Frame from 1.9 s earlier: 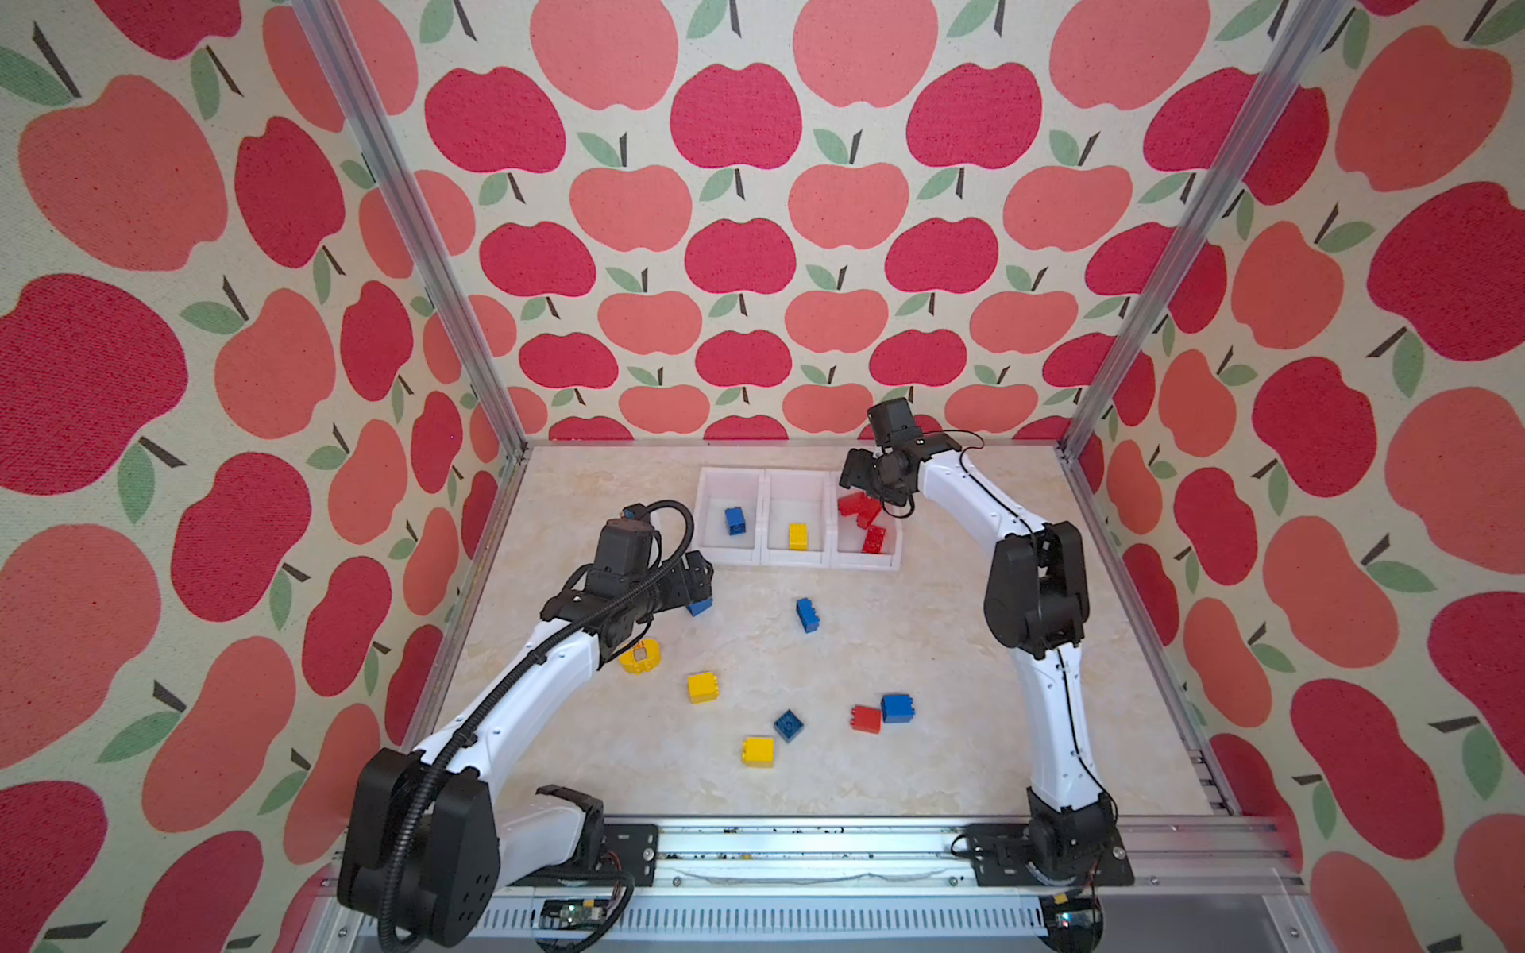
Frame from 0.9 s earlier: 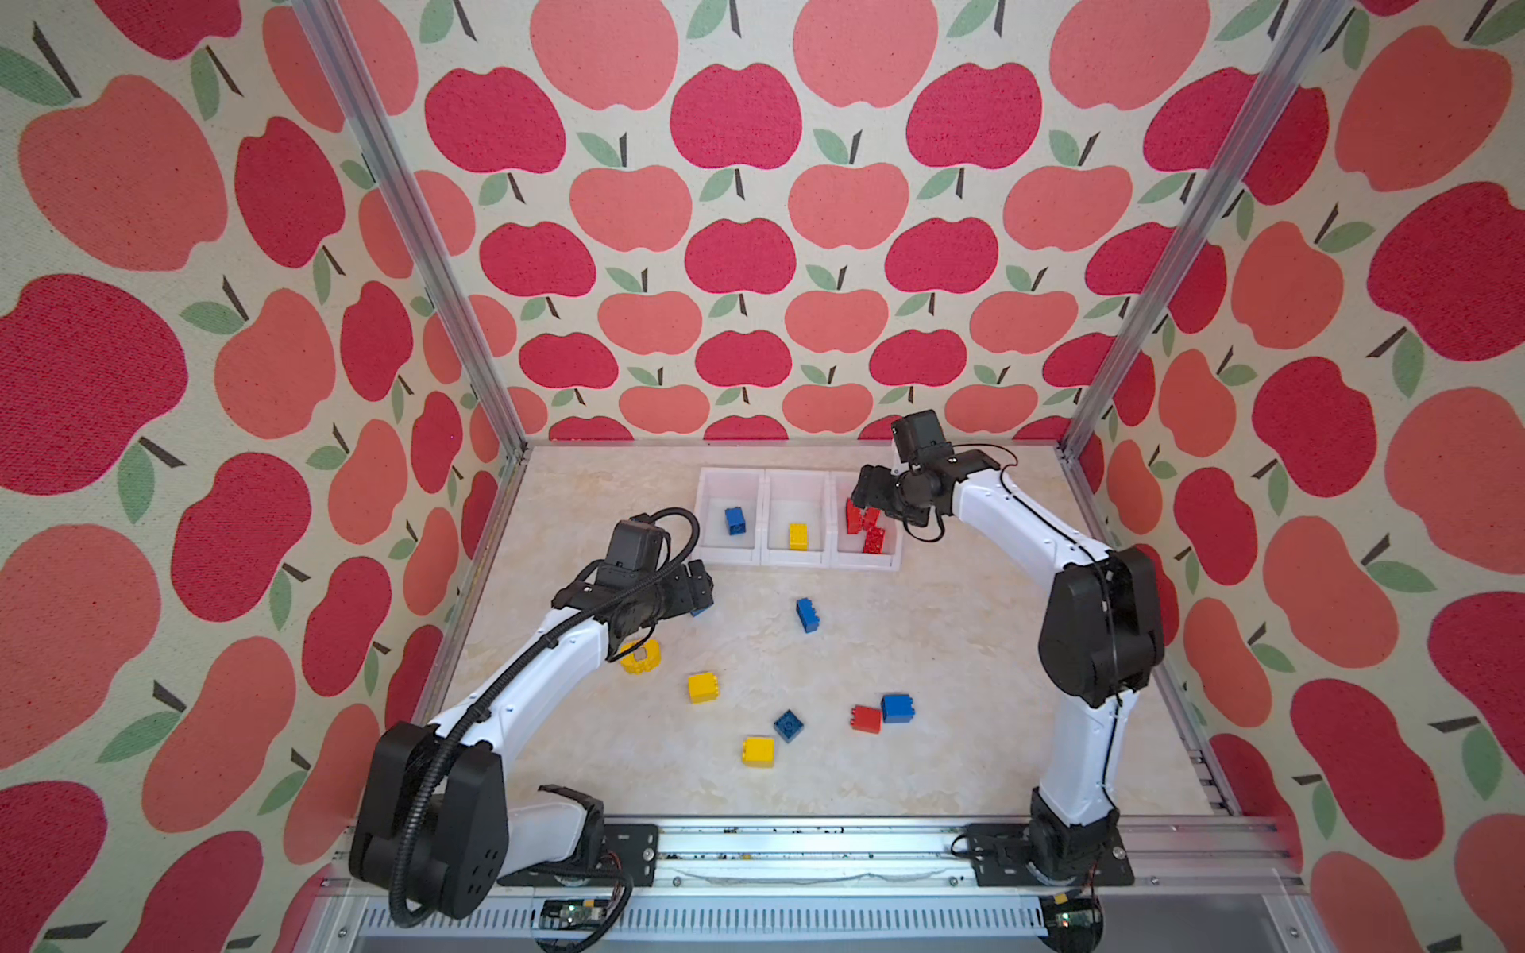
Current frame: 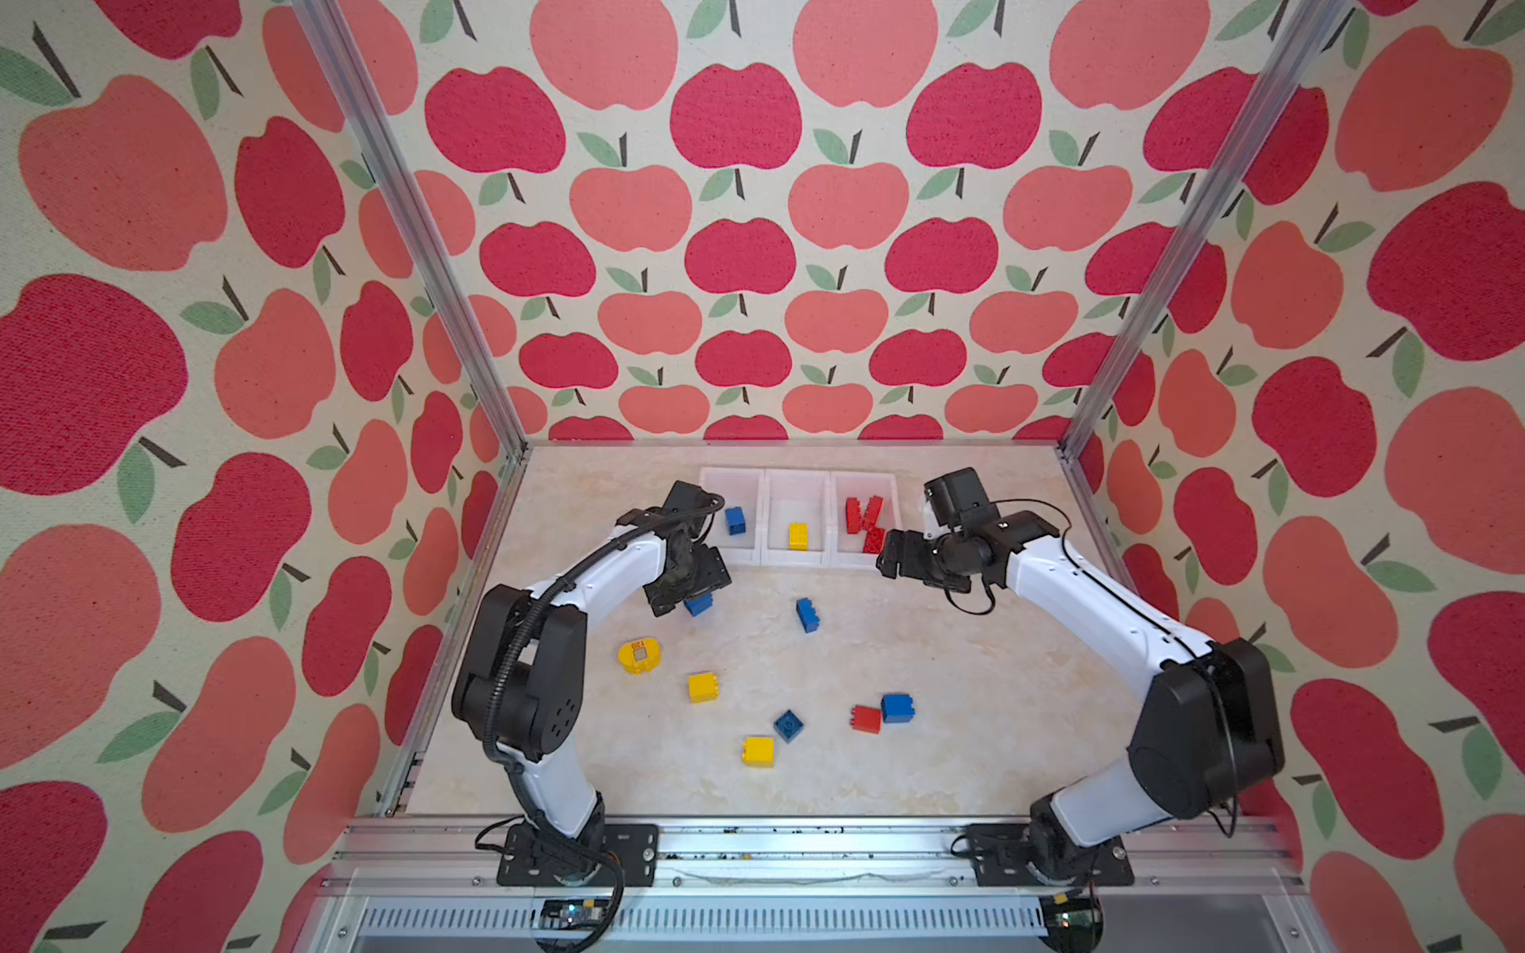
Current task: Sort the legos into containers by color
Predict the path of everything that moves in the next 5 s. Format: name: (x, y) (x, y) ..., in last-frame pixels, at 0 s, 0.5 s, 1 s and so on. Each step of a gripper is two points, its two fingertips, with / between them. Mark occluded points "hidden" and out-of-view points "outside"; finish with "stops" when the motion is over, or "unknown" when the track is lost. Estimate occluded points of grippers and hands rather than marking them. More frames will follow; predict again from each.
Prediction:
small blue lego brick: (698, 603) (698, 603) (698, 603) (700, 602) (703, 600) hidden hidden hidden (724, 536) (724, 536) hidden
left gripper: (667, 612)/(724, 581) (672, 612)/(725, 585) (681, 610)/(722, 589) (687, 607)/(720, 591) (699, 585)/(728, 571) (719, 541)/(745, 530) (716, 532)/(742, 523) (715, 531)/(741, 522) (709, 533)/(747, 522) (706, 546)/(750, 531) (702, 573)/(742, 555)
right gripper: (882, 550)/(886, 574) (890, 557)/(893, 581) (897, 559)/(900, 584) (901, 560)/(903, 586) stops

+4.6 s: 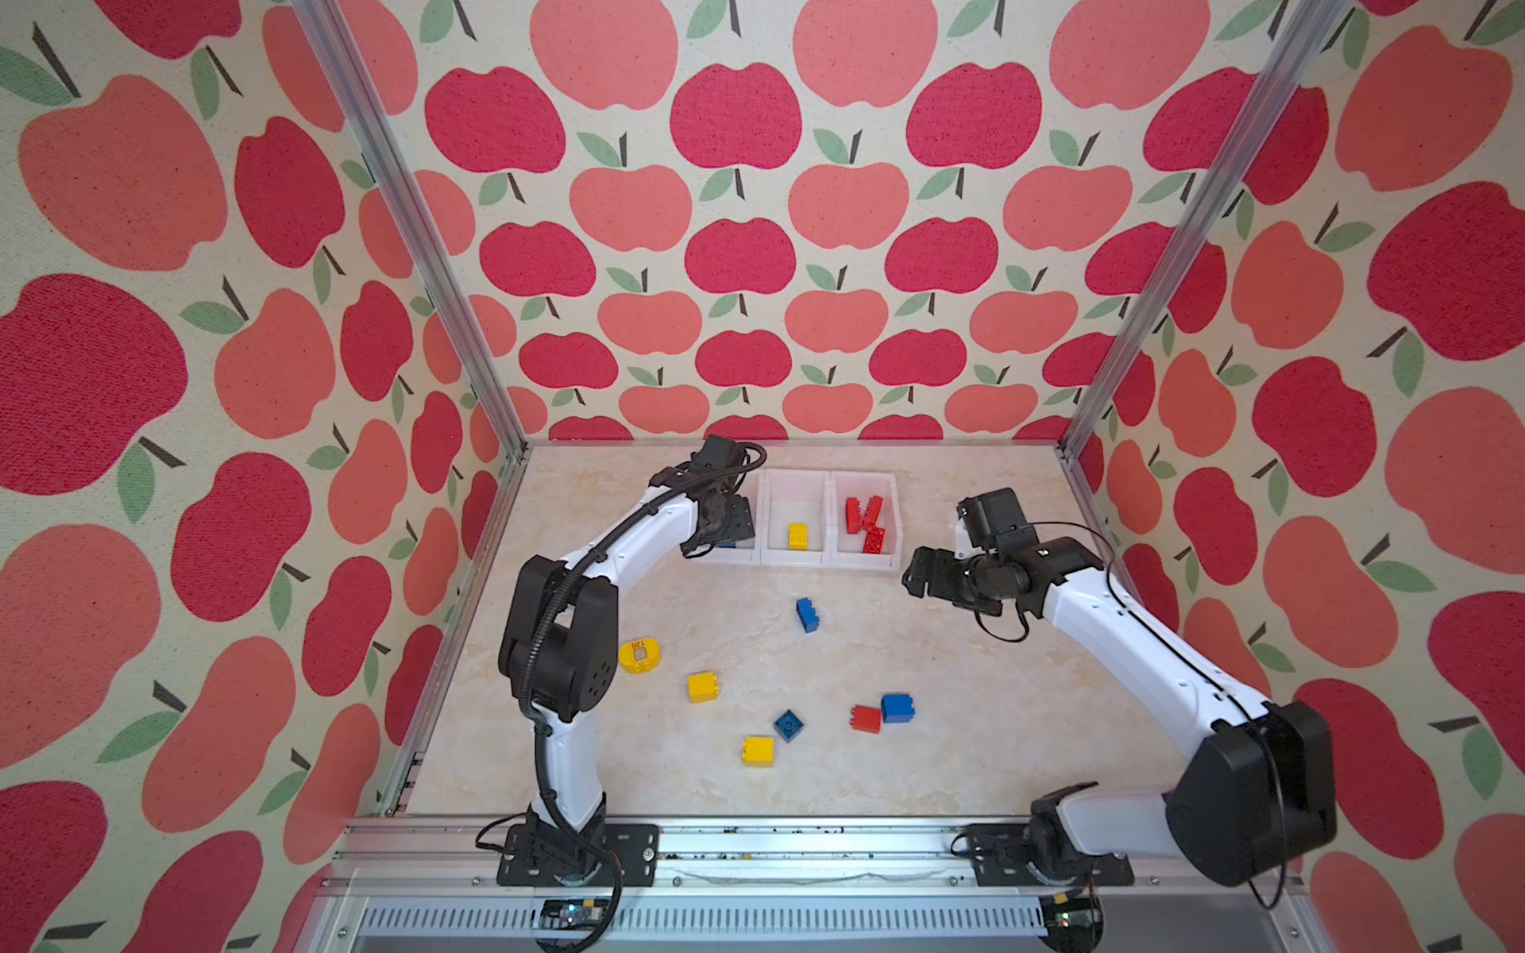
yellow ring-shaped lego: (639, 655) (639, 655) (639, 655) (639, 655) (639, 655) (639, 655) (640, 655) (645, 653) (652, 647) (672, 624) hidden
left gripper: (705, 550)/(751, 534) (701, 581)/(739, 562) (664, 621)/(709, 601) (620, 648)/(683, 626) (610, 659)/(679, 636) (607, 667)/(675, 644) (613, 669)/(671, 648) (621, 665)/(669, 646) (628, 659)/(675, 640) (665, 623)/(710, 607) (727, 565)/(771, 553)
right gripper: (908, 567)/(910, 593) (908, 567)/(910, 593) (905, 575)/(907, 601) (901, 588)/(905, 614) (892, 599)/(902, 624) stops

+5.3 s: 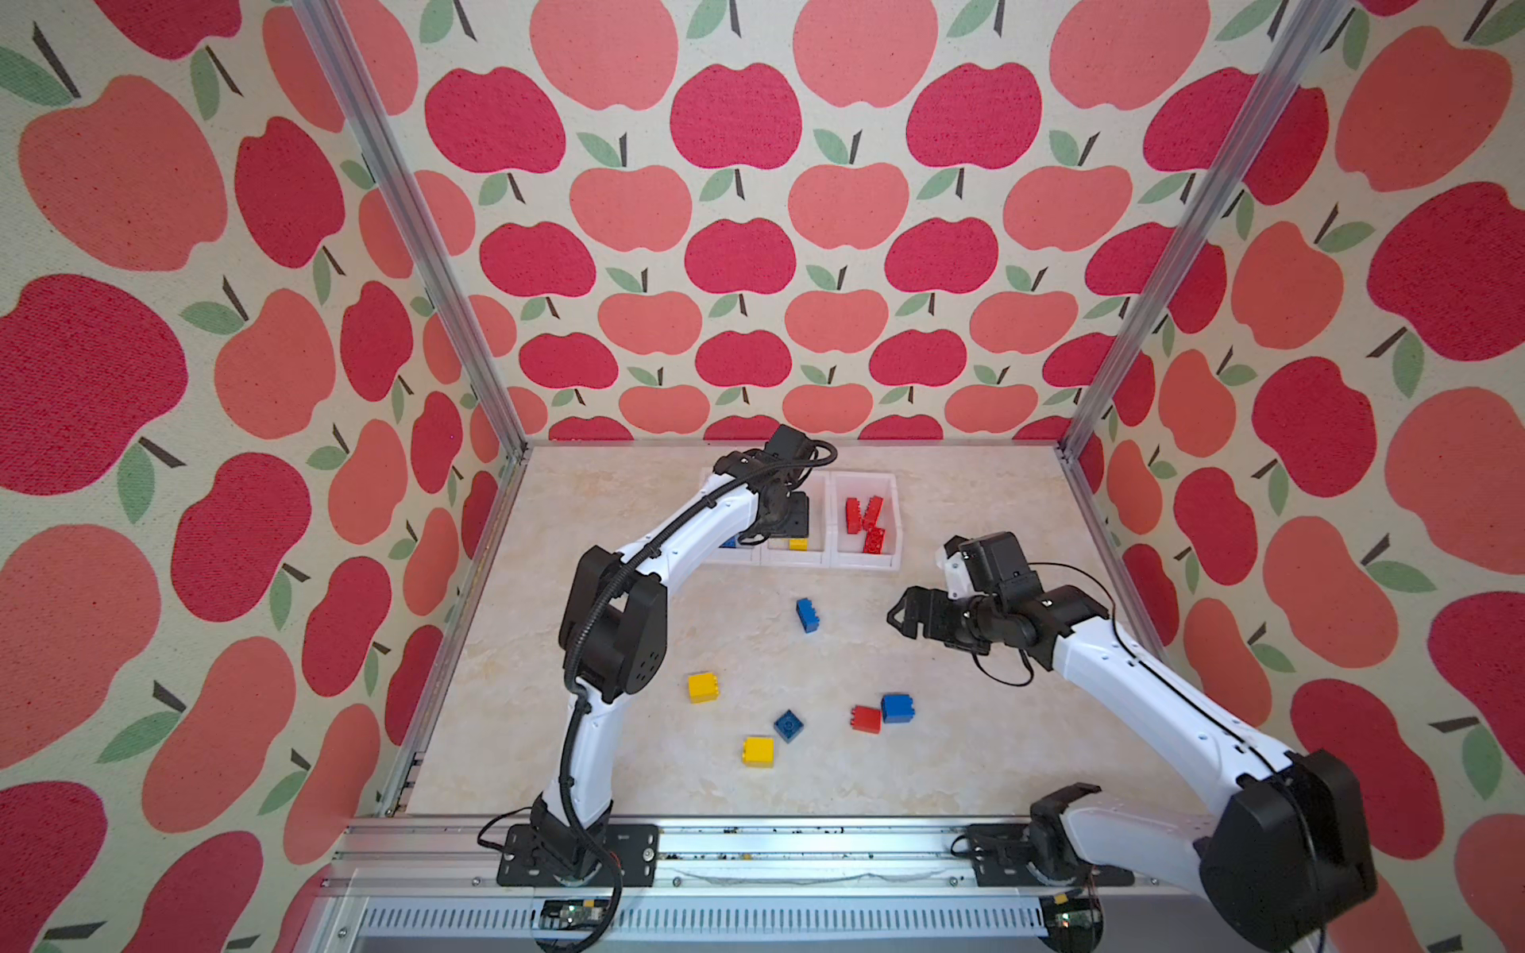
left gripper: (760, 534)/(803, 524) (767, 520)/(809, 512) (770, 510)/(815, 503) (769, 514)/(821, 506) (768, 534)/(814, 520) (747, 565)/(771, 541) (729, 586)/(736, 557) (724, 593)/(729, 562) (723, 594)/(726, 563) (721, 595)/(719, 564) (712, 605)/(708, 573)
right gripper: (889, 612)/(906, 636) (890, 614)/(907, 638) (891, 615)/(908, 639) (890, 615)/(907, 639) (884, 628)/(901, 652) (876, 667)/(908, 683) (874, 697)/(920, 703) (880, 706)/(917, 709) (881, 706)/(910, 706) (874, 697)/(903, 697) (832, 643)/(859, 643)

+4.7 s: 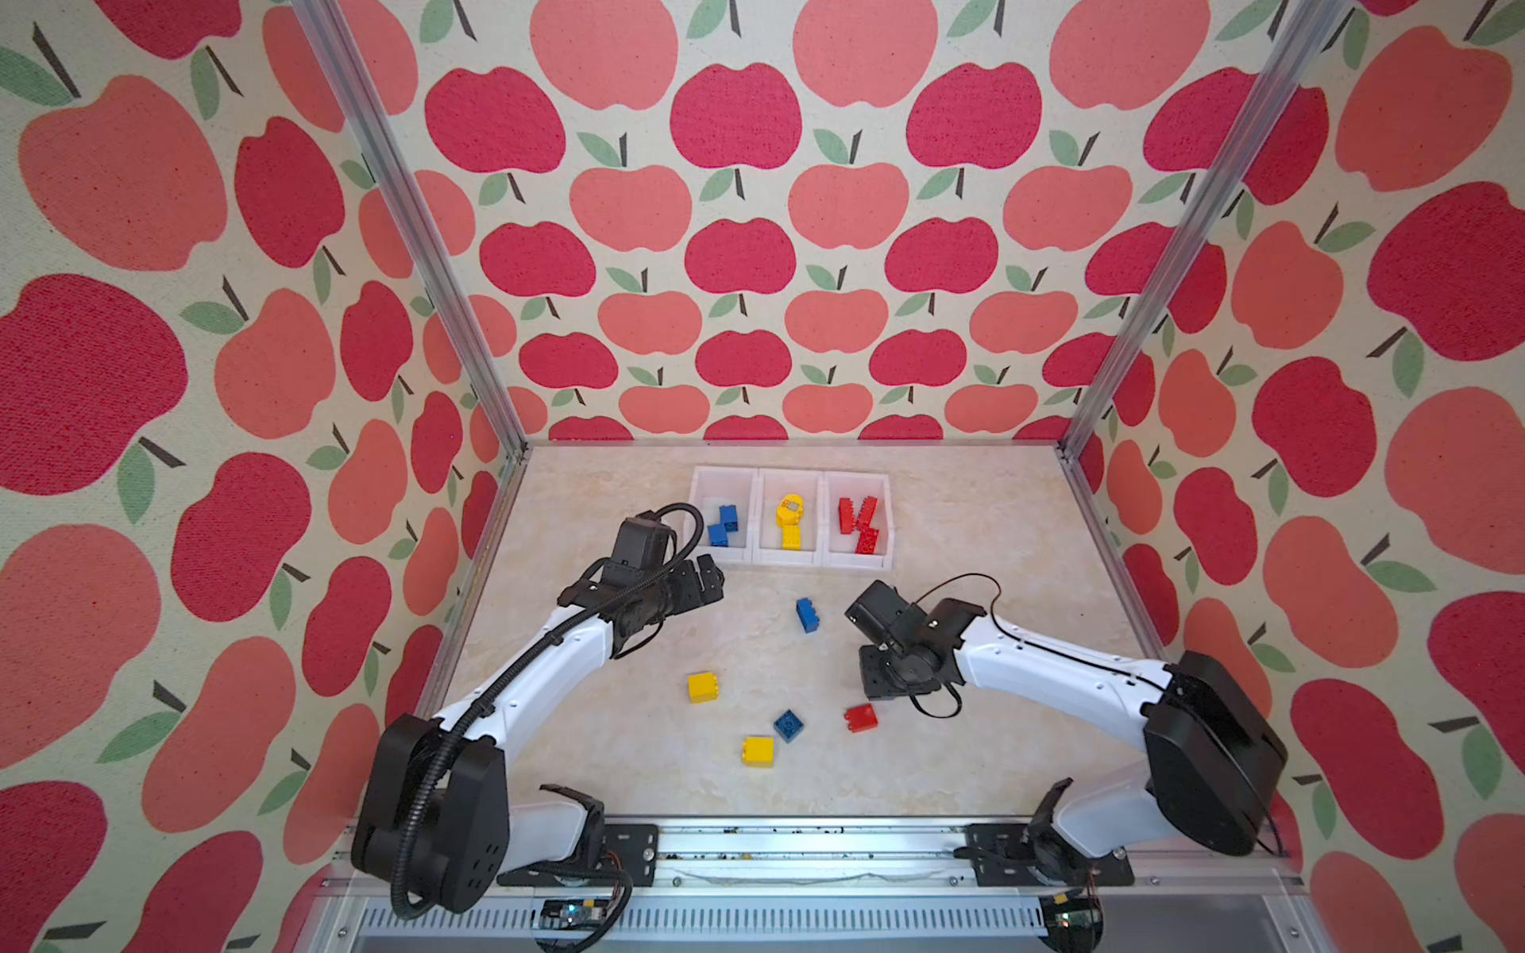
left gripper: (720, 596)/(717, 565) (708, 612)/(701, 579) (704, 618)/(696, 584) stops
right gripper: (870, 691)/(898, 691) (806, 612)/(833, 612) (771, 569)/(795, 573) (744, 536)/(765, 544) (721, 507)/(741, 520) (715, 493)/(741, 510) (718, 505)/(744, 523) (741, 536)/(769, 555) (774, 587)/(803, 602) (791, 618)/(821, 620) (795, 623)/(823, 617)

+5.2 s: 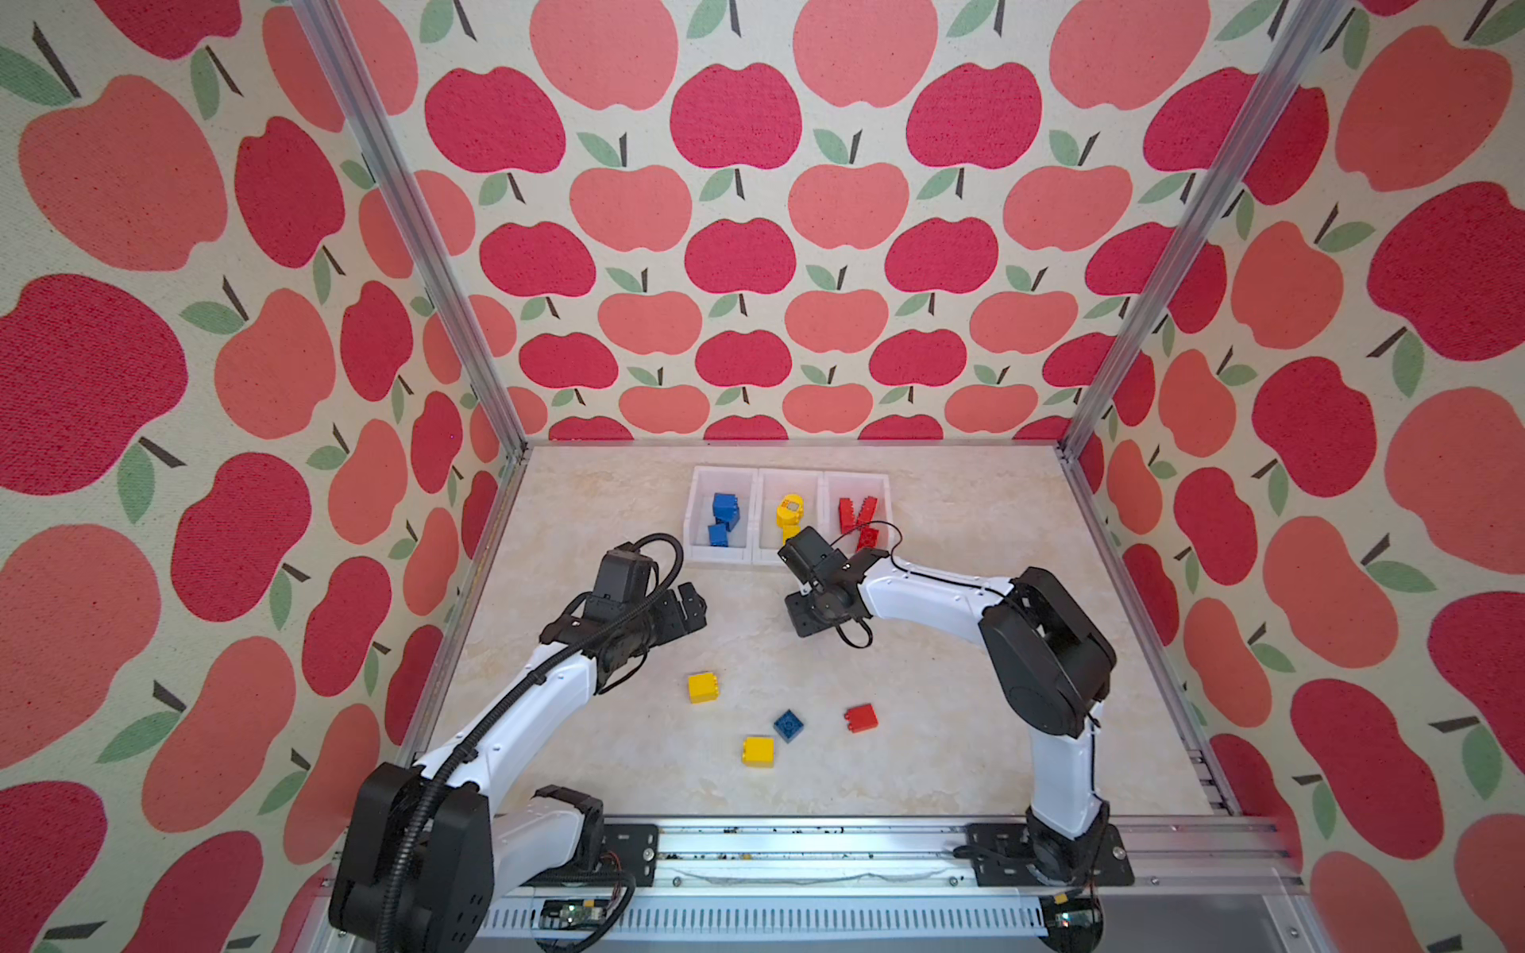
left gripper: (705, 624)/(696, 588) (703, 626)/(694, 592) (702, 628)/(692, 594) (701, 629)/(691, 596) (699, 629)/(690, 596) (698, 629)/(689, 596) (698, 629)/(689, 596) (698, 631)/(689, 596) (690, 658)/(710, 628) (670, 691)/(729, 667) (673, 697)/(727, 682)
right gripper: (796, 622)/(822, 615) (796, 622)/(822, 615) (771, 596)/(796, 590) (740, 565)/(764, 561) (728, 545)/(752, 540) (725, 536)/(751, 531) (723, 538)/(753, 533) (727, 546)/(760, 541) (759, 585)/(792, 584) (796, 627)/(829, 631) (818, 640)/(851, 648)

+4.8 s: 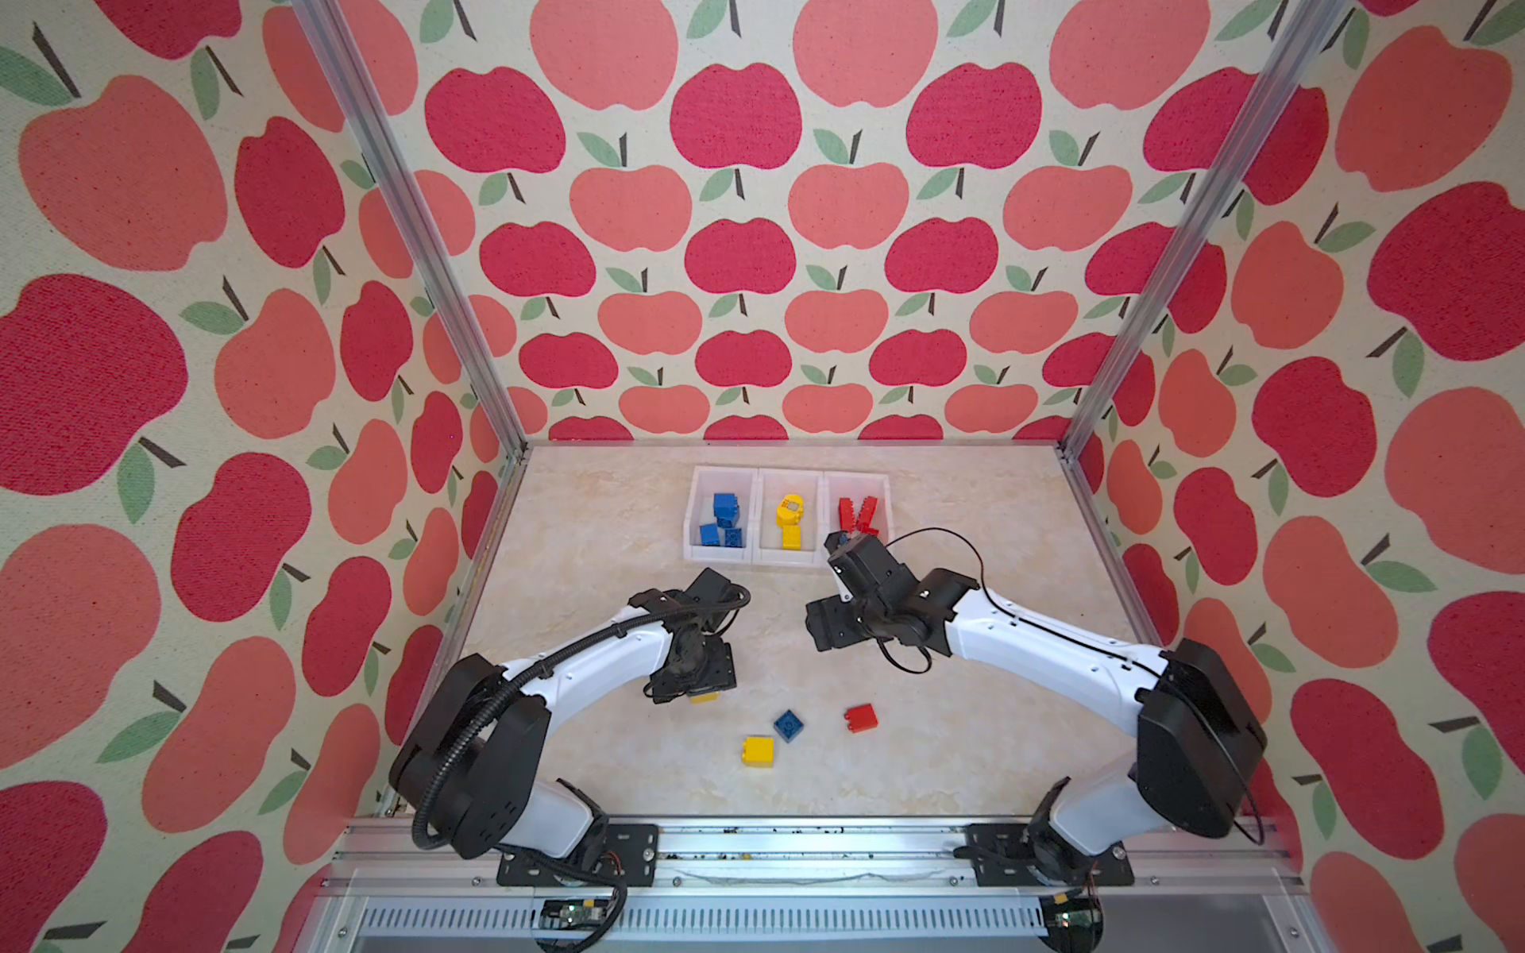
square yellow lego brick: (703, 686) (703, 686) (703, 686) hidden hidden hidden hidden (777, 536) (777, 536) hidden (777, 536)
left gripper: (670, 698)/(729, 681) (680, 695)/(724, 684) (687, 689)/(721, 680) (701, 660)/(737, 651) (740, 594)/(773, 586) (759, 552)/(790, 545) (762, 540)/(792, 533) (758, 534)/(798, 529) (757, 535)/(805, 529) (755, 553)/(801, 542) (746, 586)/(781, 569)
right gripper: (810, 636)/(843, 643) (832, 646)/(865, 655) (839, 646)/(870, 656) (849, 653)/(875, 667) (852, 653)/(878, 668) (856, 656)/(880, 672) (857, 657)/(881, 672) (858, 658)/(882, 672) (858, 658)/(882, 672) (858, 666)/(883, 680) (852, 689)/(886, 699)

